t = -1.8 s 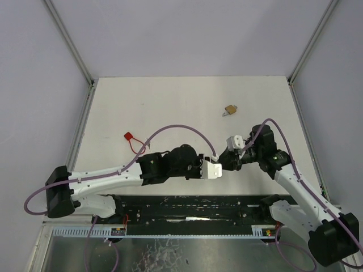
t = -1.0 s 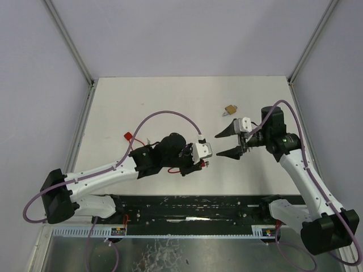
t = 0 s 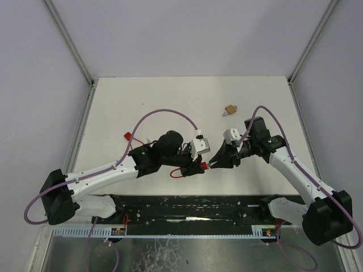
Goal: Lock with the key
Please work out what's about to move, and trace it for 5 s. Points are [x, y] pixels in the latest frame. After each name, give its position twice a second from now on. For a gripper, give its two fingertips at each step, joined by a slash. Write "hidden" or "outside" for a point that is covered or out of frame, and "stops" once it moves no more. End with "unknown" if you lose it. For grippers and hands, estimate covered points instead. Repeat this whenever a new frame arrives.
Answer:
robot's right gripper: [210, 167]/[209, 162] [209, 164]/[209, 164] [209, 165]/[208, 164] [208, 164]/[207, 162] [208, 164]/[208, 164] [211, 167]/[211, 167] [209, 164]/[209, 164] [209, 159]/[209, 159] [209, 160]/[209, 158] [210, 161]/[210, 161] [211, 162]/[211, 162]

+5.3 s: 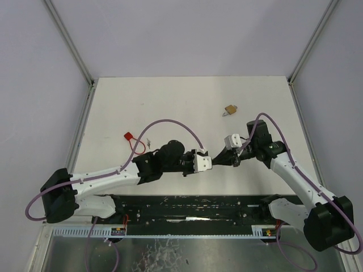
red cable padlock: hidden hidden hidden [192, 167] [190, 167] hidden hidden [173, 156] [169, 136] [168, 118] [170, 116]
small silver key: hidden hidden hidden hidden [210, 164] hidden hidden [216, 154] [215, 151] [209, 141] [192, 122]
robot's left gripper: [206, 164]/[206, 168] [205, 167]/[206, 170] [204, 163]/[204, 167] [207, 167]/[208, 170] [205, 167]/[205, 170] [205, 167]/[206, 170] [201, 167]/[202, 170] [188, 158]/[190, 161] [172, 128]/[174, 128] [168, 109]/[174, 105] [157, 114]/[167, 110]
robot's right gripper: [211, 162]/[211, 162] [210, 162]/[210, 162] [209, 160]/[209, 160] [212, 162]/[212, 162] [211, 162]/[211, 162] [213, 163]/[213, 163] [214, 158]/[214, 158] [216, 151]/[216, 151] [215, 148]/[215, 148] [213, 142]/[213, 142] [195, 122]/[195, 122]

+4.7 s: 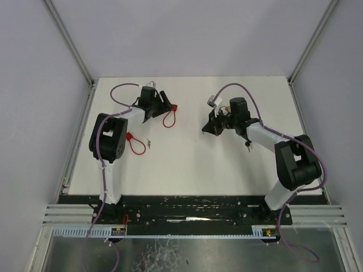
small silver key: [203, 132] [181, 113] [178, 112] hidden hidden [178, 112] stops
robot's left gripper: [162, 110]/[171, 106] [149, 110]/[164, 110] [159, 114]/[173, 119] [182, 112]/[193, 120] [216, 93]/[226, 95] [218, 108]/[227, 111] [221, 108]/[229, 110] [222, 110]/[226, 110] [218, 116]/[218, 116] [213, 143]/[214, 143] [217, 153]/[225, 151]
robot's right gripper: [203, 129]/[203, 129] [181, 111]/[181, 111] [185, 118]/[189, 115] [232, 110]/[240, 101] [244, 114]/[251, 107] [245, 117]/[253, 111] [245, 118]/[253, 112] [245, 118]/[252, 112] [245, 119]/[252, 113] [243, 123]/[250, 117] [242, 126]/[248, 121]

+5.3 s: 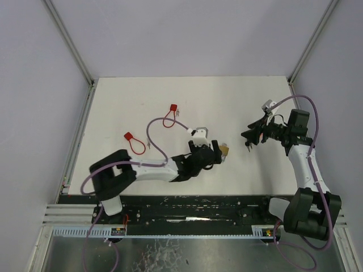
brass padlock: [223, 152] [223, 152] [224, 150] [224, 149] [225, 147] [225, 147] [225, 147] [224, 148] [220, 148] [219, 140] [219, 144]
robot's left gripper: [206, 152]/[220, 152] [198, 125]/[214, 135] [194, 126]/[210, 137] [194, 126]/[211, 137] [194, 128]/[210, 139] [193, 128]/[209, 139] [193, 128]/[209, 140] [193, 128]/[209, 140] [193, 128]/[209, 140] [195, 123]/[207, 141] [205, 134]/[210, 153]
robot's right gripper: [242, 133]/[248, 126] [229, 161]/[233, 152] [219, 162]/[224, 154] [232, 151]/[235, 148] [234, 149]/[240, 142] [239, 143]/[236, 129] [231, 141]/[227, 132] [226, 141]/[225, 139] [229, 142]/[229, 142] [233, 139]/[233, 139] [231, 143]/[231, 143]

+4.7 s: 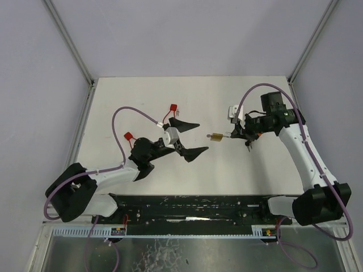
brass padlock: [219, 137] [218, 150] [218, 150] [218, 150] [219, 152] [219, 153] [218, 153] [218, 154] [218, 155] [216, 155] [214, 154]
robot's left gripper: [200, 125]/[209, 146] [208, 139]/[211, 155] [217, 145]/[218, 156] [218, 150]/[219, 155] [219, 152]/[219, 157] [219, 155]/[219, 159] [220, 154]/[219, 162] [219, 156]/[219, 159] [217, 158]/[217, 161] [215, 158]/[215, 161] [214, 156]/[214, 159]
robot's right gripper: [231, 136]/[231, 136] [231, 150]/[231, 150] [230, 149]/[230, 149] [230, 149]/[230, 149] [230, 150]/[230, 150] [230, 151]/[230, 151] [230, 151]/[230, 151] [230, 153]/[230, 153] [227, 149]/[228, 141] [225, 150]/[225, 146] [222, 154]/[222, 151]

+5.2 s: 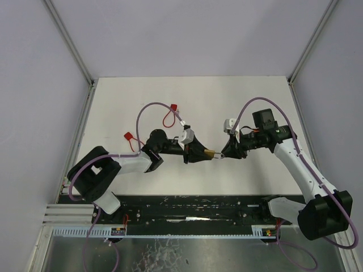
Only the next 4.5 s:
brass padlock: [213, 154] [207, 149] [204, 146] [204, 145] [202, 145] [201, 144] [202, 144] [203, 144] [209, 145] [220, 141]
robot's left gripper: [213, 153]/[212, 156] [206, 146]/[206, 150] [204, 144]/[204, 147] [204, 144]/[204, 147] [204, 144]/[204, 148] [203, 143]/[203, 146] [203, 145]/[204, 148] [205, 145]/[206, 148] [207, 137]/[208, 144] [204, 132]/[206, 141]
robot's right gripper: [221, 156]/[221, 153] [220, 152]/[221, 130] [215, 154]/[215, 139] [212, 146]/[212, 144] [211, 145]/[211, 145] [208, 143]/[208, 143] [207, 144]/[207, 144] [206, 143]/[206, 143] [210, 137]/[210, 137] [222, 131]/[222, 131]

